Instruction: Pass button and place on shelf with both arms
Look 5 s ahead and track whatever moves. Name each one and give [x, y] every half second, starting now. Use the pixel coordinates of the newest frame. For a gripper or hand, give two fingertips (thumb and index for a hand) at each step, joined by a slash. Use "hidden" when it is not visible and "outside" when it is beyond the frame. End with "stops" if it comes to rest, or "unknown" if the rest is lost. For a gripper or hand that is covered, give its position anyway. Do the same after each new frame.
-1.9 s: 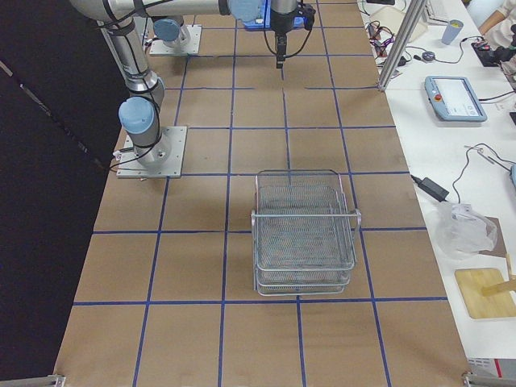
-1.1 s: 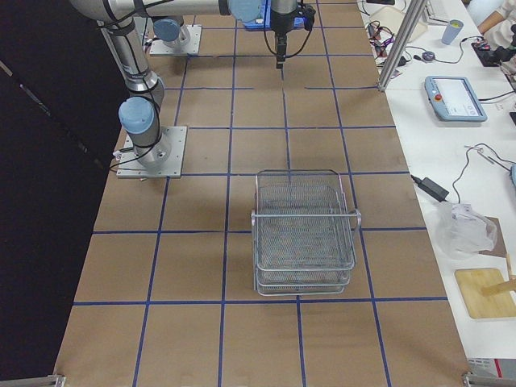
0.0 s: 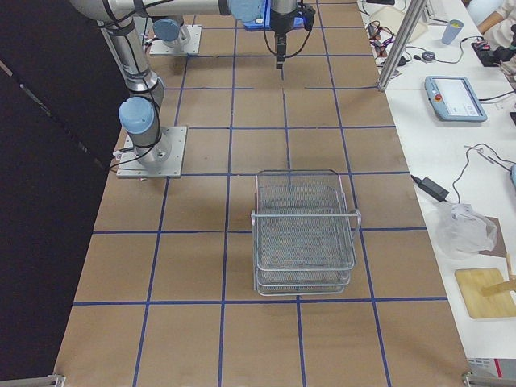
robot's left gripper: outside outside outside outside outside outside [278, 2]/[293, 0] [277, 8]/[292, 7] [275, 10]/[289, 9] [272, 11]/[286, 11] [270, 15]/[282, 15]

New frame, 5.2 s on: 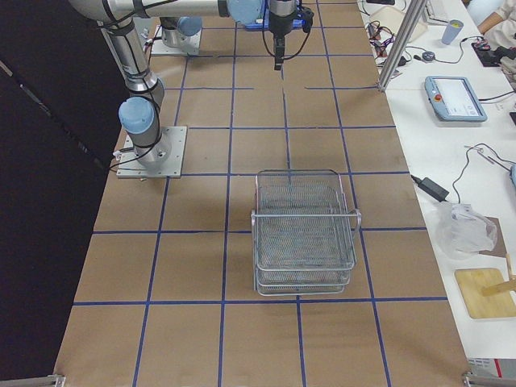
robot's left gripper: [271, 16]/[281, 15] [274, 14]/[280, 14] [278, 8]/[285, 8] [289, 0]/[296, 0] [288, 11]/[295, 12] [281, 19]/[289, 20] [275, 23]/[284, 24] [272, 25]/[281, 26] stops
robot's right gripper: [277, 53]/[277, 69] [277, 53]/[277, 69] [277, 53]/[277, 69] [277, 50]/[279, 67] [275, 45]/[286, 61] [269, 40]/[288, 54] [259, 37]/[284, 41] [259, 31]/[283, 29] [259, 24]/[283, 23] [264, 21]/[287, 22] [265, 22]/[288, 24]

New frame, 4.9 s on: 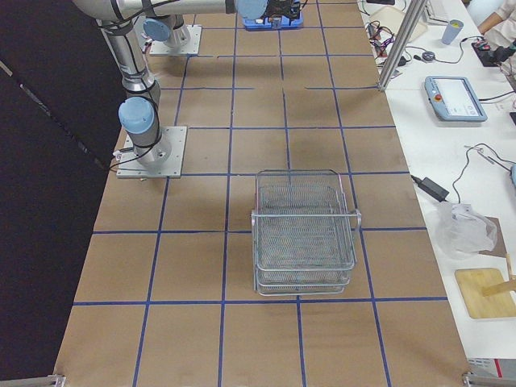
red and blue push button: [276, 20] [275, 19] [275, 19] [275, 18] [277, 23] [281, 31] [297, 68] [300, 142] [300, 164] [300, 179] [299, 192]
robot's left gripper: [270, 22]/[279, 23] [270, 21]/[279, 22] [269, 21]/[279, 22] [269, 20]/[279, 20] [265, 13]/[285, 15] outside outside outside outside outside outside
robot's right gripper: [265, 22]/[288, 24] [264, 22]/[286, 23] [269, 24]/[280, 24] [270, 23]/[280, 23] [270, 25]/[281, 25] [278, 44]/[289, 44] [294, 86]/[306, 87] [296, 149]/[308, 149] [292, 173]/[305, 174] [290, 188]/[303, 189] [282, 185]/[309, 187]

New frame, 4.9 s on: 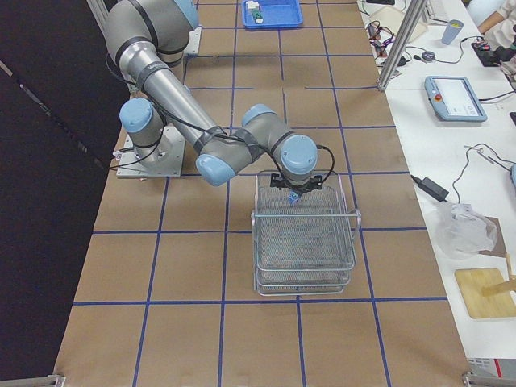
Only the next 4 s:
person's hand: outside outside [485, 25]/[479, 25] [470, 20]/[465, 23] [458, 18]/[452, 19] [446, 16]/[439, 16] [437, 15]/[430, 14] stops
robot's right gripper: [283, 187]/[308, 189] [288, 156]/[315, 160] [290, 97]/[315, 104] [278, 47]/[297, 58] [275, 43]/[288, 55] [281, 48]/[288, 64] [284, 52]/[288, 69] stops

